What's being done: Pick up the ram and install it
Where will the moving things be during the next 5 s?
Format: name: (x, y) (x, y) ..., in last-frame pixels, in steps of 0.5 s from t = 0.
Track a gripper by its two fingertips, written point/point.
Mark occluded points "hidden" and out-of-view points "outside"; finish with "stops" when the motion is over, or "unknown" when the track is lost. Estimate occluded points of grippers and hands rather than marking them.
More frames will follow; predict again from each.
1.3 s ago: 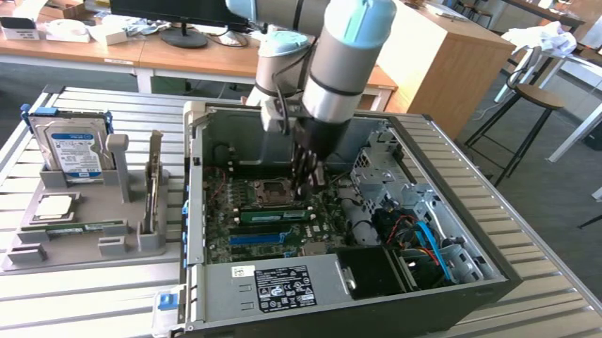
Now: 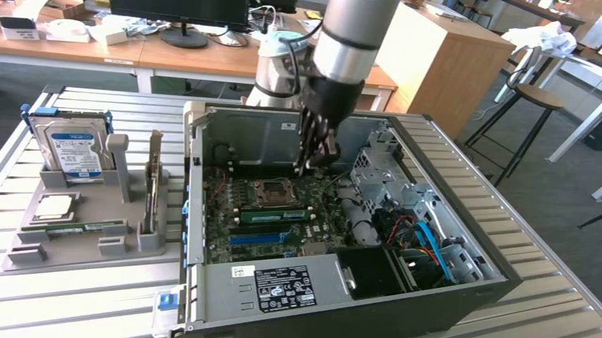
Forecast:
robot gripper: (298, 172)/(305, 174) (301, 168)/(307, 170) (303, 164)/(309, 166) (303, 163)/(310, 165) (303, 163)/(310, 164) (304, 162)/(310, 164) (304, 161)/(310, 163) (308, 161)/(314, 163) (314, 162)/(320, 164) (318, 163)/(324, 165) (321, 163)/(327, 165)

